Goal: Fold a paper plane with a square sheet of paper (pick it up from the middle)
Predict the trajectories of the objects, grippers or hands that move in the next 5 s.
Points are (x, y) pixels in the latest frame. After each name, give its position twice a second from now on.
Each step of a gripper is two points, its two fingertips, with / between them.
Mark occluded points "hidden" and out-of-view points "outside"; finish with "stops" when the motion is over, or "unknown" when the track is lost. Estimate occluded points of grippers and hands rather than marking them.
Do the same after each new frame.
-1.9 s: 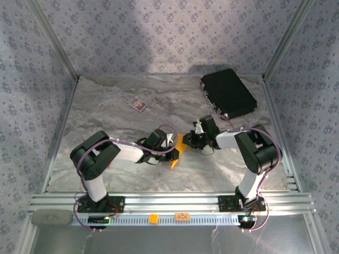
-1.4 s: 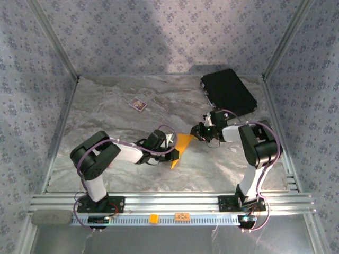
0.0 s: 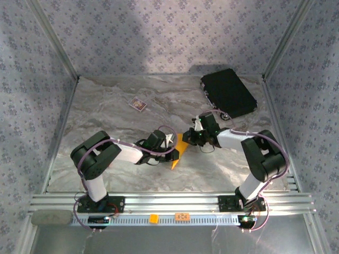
robot's left gripper: (180, 157)/(180, 157) (179, 158)/(179, 158) (183, 155)/(183, 155) (180, 159)/(180, 159) (171, 169)/(171, 169) (173, 161)/(174, 161) (177, 164)/(177, 164) (168, 168)/(168, 168) (171, 153)/(173, 153) (173, 154)/(176, 154) (174, 154)/(176, 154)
robot's right gripper: (182, 139)/(182, 140) (183, 146)/(183, 146) (183, 146)/(183, 146) (183, 146)/(183, 146) (183, 146)/(183, 146) (182, 146)/(183, 146) (183, 146)/(183, 146) (182, 146)/(183, 146) (189, 143)/(190, 143) (190, 149)/(192, 149) (187, 153)/(188, 153)

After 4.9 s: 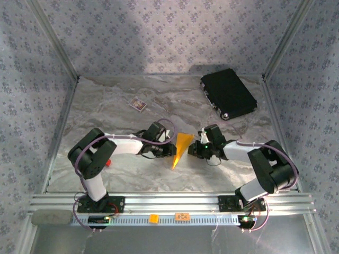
robot's left gripper: (174, 154)/(176, 154) (176, 155)/(178, 154) (178, 154)/(180, 154) (177, 154)/(179, 153) (174, 151)/(178, 150) (172, 150)/(177, 149) (176, 150)/(180, 149) (176, 151)/(183, 150) (178, 153)/(186, 152) (181, 154)/(186, 154) (182, 155)/(186, 155)
robot's right gripper: (188, 152)/(189, 153) (186, 153)/(187, 154) (185, 153)/(187, 154) (186, 153)/(187, 154) (185, 150)/(189, 152) (183, 144)/(190, 147) (192, 152)/(194, 153) stops

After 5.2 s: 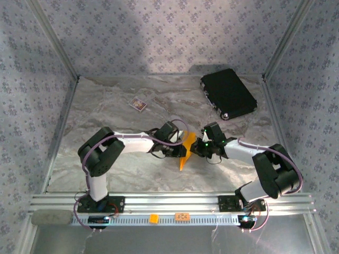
orange paper plane: (186, 148) (183, 145) (164, 144) (163, 144) (162, 144) (162, 143) (163, 143) (167, 142) (165, 143) stops
robot's left gripper: (183, 155)/(185, 155) (179, 153)/(179, 153) (160, 149)/(160, 149) (158, 150)/(159, 150) (157, 151)/(159, 151) (157, 152)/(159, 152) (157, 152)/(162, 152) (160, 151)/(167, 151) (160, 150)/(169, 149) (146, 142)/(159, 140) (113, 142)/(132, 137)
robot's right gripper: (191, 150)/(192, 151) (191, 145)/(195, 147) (193, 147)/(198, 149) (193, 147)/(197, 150) (193, 148)/(197, 150) (192, 148)/(197, 151) (192, 148)/(197, 151) (196, 145)/(200, 148) (201, 142)/(206, 144) (213, 126)/(224, 129) (233, 127)/(248, 131)

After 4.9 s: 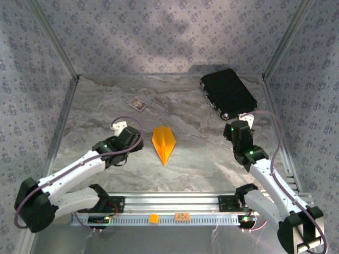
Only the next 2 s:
robot's left gripper: (119, 143)/(137, 139) (97, 142)/(116, 135) (84, 137)/(103, 129) (93, 125)/(112, 122) (94, 123)/(112, 120)
robot's right gripper: (231, 125)/(245, 129) (236, 132)/(251, 135) (229, 124)/(243, 125) (227, 121)/(245, 123) (227, 121)/(245, 123)

